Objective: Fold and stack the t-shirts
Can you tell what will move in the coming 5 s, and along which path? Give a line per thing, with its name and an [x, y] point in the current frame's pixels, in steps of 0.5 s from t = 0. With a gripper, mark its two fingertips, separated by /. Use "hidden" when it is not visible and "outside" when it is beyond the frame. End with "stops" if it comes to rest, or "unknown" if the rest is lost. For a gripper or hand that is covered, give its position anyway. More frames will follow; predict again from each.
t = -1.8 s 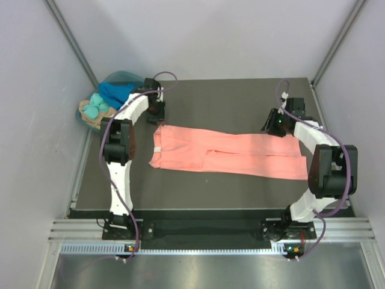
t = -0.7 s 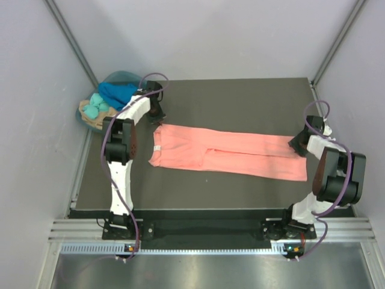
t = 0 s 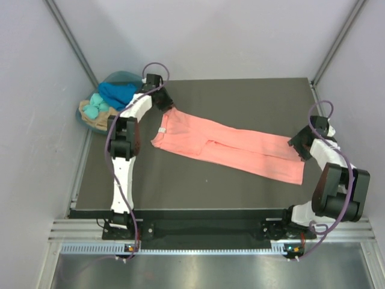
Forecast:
salmon pink t-shirt: [226, 145] [226, 145] [226, 145] [228, 141] [230, 138] [232, 135] stops
robot's left gripper: [172, 107]/[175, 105] [172, 110]/[175, 109] [180, 133]/[181, 133] [191, 108]/[193, 107] [215, 115]/[217, 114] [233, 149]/[233, 149] [222, 152]/[222, 152] [179, 161]/[179, 161] [181, 121]/[182, 120] [184, 118]/[184, 118] [186, 110]/[187, 110]
robot's right gripper: [291, 146]/[299, 154] [266, 133]/[277, 139] [256, 134]/[267, 139] [254, 121]/[265, 126] [258, 117]/[269, 122] [260, 118]/[272, 123] [261, 120]/[272, 125] [256, 134]/[268, 138] [247, 147]/[258, 148] [244, 143]/[255, 145] [244, 136]/[255, 138]

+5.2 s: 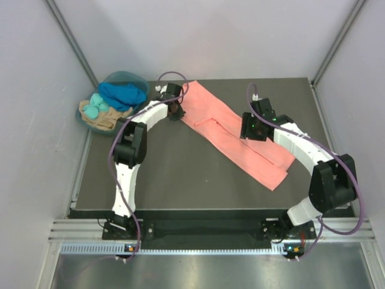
salmon pink t-shirt: [232, 134] [232, 134] [232, 134] [232, 134] [232, 134] [228, 137] [225, 140] [220, 140] [217, 140] stops
robot's left gripper: [180, 118]/[181, 117] [189, 120]/[190, 119] [187, 118]/[188, 118] [187, 118]/[188, 118] [187, 118]/[188, 117] [185, 113]/[186, 112] [185, 106]/[186, 105] [185, 104]/[186, 103] [181, 102]/[184, 101] [175, 110]/[180, 107] [188, 140]/[193, 137]
robot's right gripper: [242, 136]/[252, 138] [231, 148]/[241, 146] [239, 172]/[247, 170] [247, 172]/[250, 171] [248, 172]/[248, 172] [229, 173]/[229, 173] [227, 175]/[227, 175] [212, 176]/[212, 176] [208, 175]/[213, 174] [241, 159]/[251, 160] [255, 170]/[264, 172]

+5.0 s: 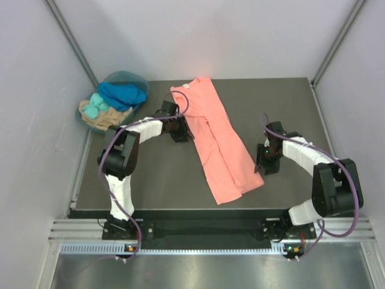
salmon pink t-shirt: [217, 140] [217, 140] [214, 141] [206, 141] [203, 142] [203, 142] [203, 142] [203, 142] stops
robot's left gripper: [188, 140]/[193, 137] [188, 134]/[193, 131] [189, 126]/[189, 126] [180, 124]/[180, 124] [167, 141]/[174, 139] [174, 179]/[181, 177] [182, 201]/[189, 198] [189, 202]/[193, 201] [187, 199]/[187, 199] [177, 202]/[177, 202] [189, 187]/[193, 186]
robot's right gripper: [256, 172]/[265, 173] [261, 178]/[261, 178] [258, 180]/[258, 180] [244, 185]/[244, 185] [238, 188]/[238, 188] [235, 187]/[239, 188] [240, 190]/[243, 190] [242, 191]/[243, 192] [238, 195]/[238, 195] [230, 204]/[230, 204] [226, 177]/[235, 179]

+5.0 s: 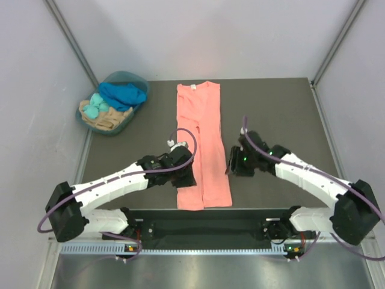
robot's left gripper: [191, 185]/[195, 184] [220, 191]/[222, 191] [228, 192]/[230, 192] [228, 192]/[229, 192] [225, 197]/[227, 198] [211, 172]/[216, 173] [172, 187]/[177, 186] [169, 202]/[177, 200] [172, 202]/[178, 200] [172, 205]/[176, 204] [183, 196]/[183, 196]
robot's right gripper: [227, 173]/[236, 174] [220, 124]/[226, 125] [215, 115]/[219, 116] [218, 112]/[218, 112] [217, 111]/[220, 112] [234, 130]/[236, 131] [225, 181]/[225, 181] [229, 196]/[229, 196] [228, 196]/[228, 196] [230, 200]/[230, 200] [230, 201]/[230, 201]

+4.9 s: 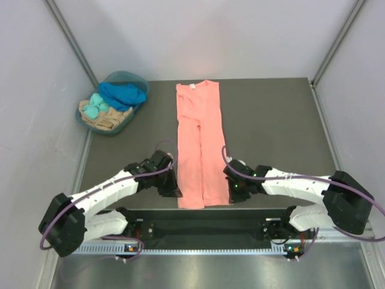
robot's left gripper: [182, 196]/[182, 196] [183, 204]/[183, 204] [183, 203]/[183, 203] [180, 205]/[180, 205] [178, 200]/[185, 199] [173, 208]/[179, 206] [175, 207]/[179, 206] [175, 207]/[181, 205] [179, 205]/[179, 205] [182, 206]/[182, 206] [184, 198]/[184, 198]

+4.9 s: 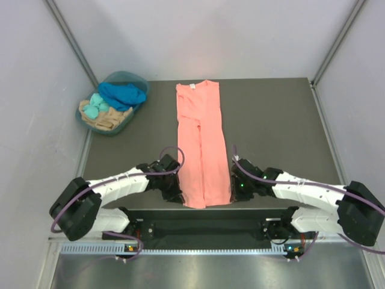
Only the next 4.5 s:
salmon pink t-shirt: [202, 144] [201, 135] [200, 126] [200, 124] [200, 122] stops
robot's left gripper: [184, 202]/[184, 202] [186, 171]/[186, 171] [181, 145]/[181, 145] [181, 134]/[181, 134] [180, 132]/[180, 132] [179, 130]/[179, 130] [179, 130]/[179, 130] [179, 127]/[179, 127] [179, 126]/[179, 126] [174, 125]/[177, 123]
robot's right gripper: [232, 199]/[232, 199] [226, 170]/[226, 170] [218, 139]/[218, 139] [224, 131]/[224, 131] [223, 127]/[223, 127] [221, 126]/[221, 126] [222, 124]/[222, 124] [221, 122]/[221, 122] [220, 121]/[222, 121] [222, 123]/[225, 123]

